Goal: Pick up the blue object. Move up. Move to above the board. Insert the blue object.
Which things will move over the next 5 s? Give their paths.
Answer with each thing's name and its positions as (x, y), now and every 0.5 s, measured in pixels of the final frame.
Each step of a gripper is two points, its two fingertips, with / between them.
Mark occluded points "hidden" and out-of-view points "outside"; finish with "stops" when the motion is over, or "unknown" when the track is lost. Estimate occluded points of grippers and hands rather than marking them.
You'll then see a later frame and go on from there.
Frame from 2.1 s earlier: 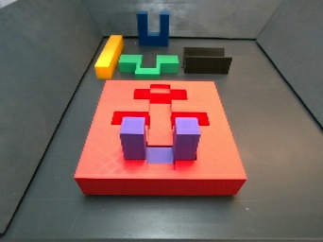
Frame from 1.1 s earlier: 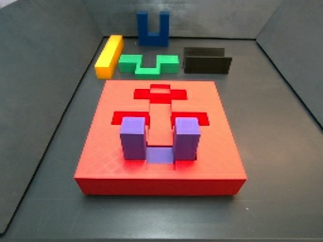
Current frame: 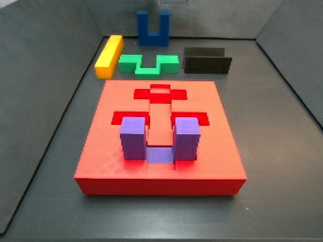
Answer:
blue U-shaped block: (153, 29) (153, 29) (153, 29) (153, 29) (153, 29) (153, 29) (153, 29) (154, 29) (152, 27) (152, 26) (153, 18)
gripper: (187, 3)/(160, 4) (187, 7)/(160, 8) (178, 10)/(152, 9) (183, 10)/(157, 10) (182, 13)/(156, 13) (180, 16)/(155, 15) (179, 20)/(154, 19) (171, 20)/(160, 19) (169, 18)/(158, 17) (170, 17)/(158, 16) (170, 4)/(158, 4)

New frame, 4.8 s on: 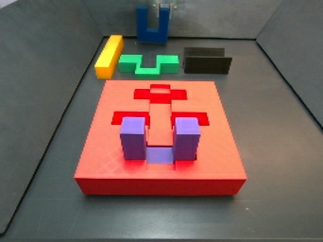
blue U-shaped block: (153, 26) (153, 6) hidden hidden hidden (131, 0) (141, 4) (157, 10) (172, 17) (173, 49) (171, 71)
gripper: (170, 15)/(158, 14) outside outside outside outside outside outside outside outside (211, 32)/(188, 33) (203, 52)/(182, 54)

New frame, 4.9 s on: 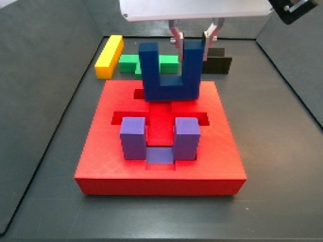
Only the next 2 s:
blue U-shaped block: (172, 72) (167, 69) (160, 72) (160, 81) (159, 91)
gripper: (203, 55)/(181, 56) (198, 54)/(176, 55) (191, 57)/(169, 58) (188, 64)/(167, 64) (188, 79)/(168, 80)

